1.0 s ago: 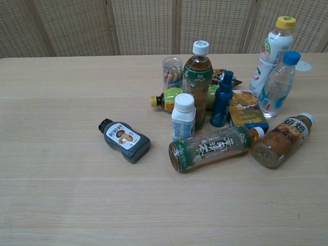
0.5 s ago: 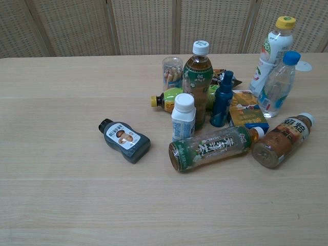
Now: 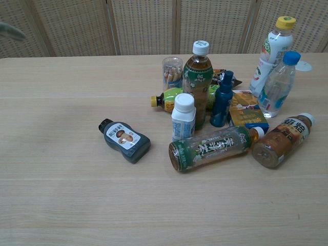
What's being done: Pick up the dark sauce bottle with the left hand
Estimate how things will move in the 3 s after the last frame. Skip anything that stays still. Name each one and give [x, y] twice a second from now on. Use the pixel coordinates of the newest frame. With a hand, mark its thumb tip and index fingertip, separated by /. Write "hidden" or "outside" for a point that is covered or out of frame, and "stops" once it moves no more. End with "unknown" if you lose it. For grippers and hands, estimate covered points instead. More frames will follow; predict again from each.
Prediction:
dark sauce bottle: [126, 140] [126, 140] [126, 140] [126, 140] [125, 135] [100, 67] hidden
five-fingered robot hand: outside [56, 133]/[97, 95] [84, 144]/[121, 108] [109, 148]/[134, 123] [114, 143]/[133, 125] [91, 79]/[108, 54] outside

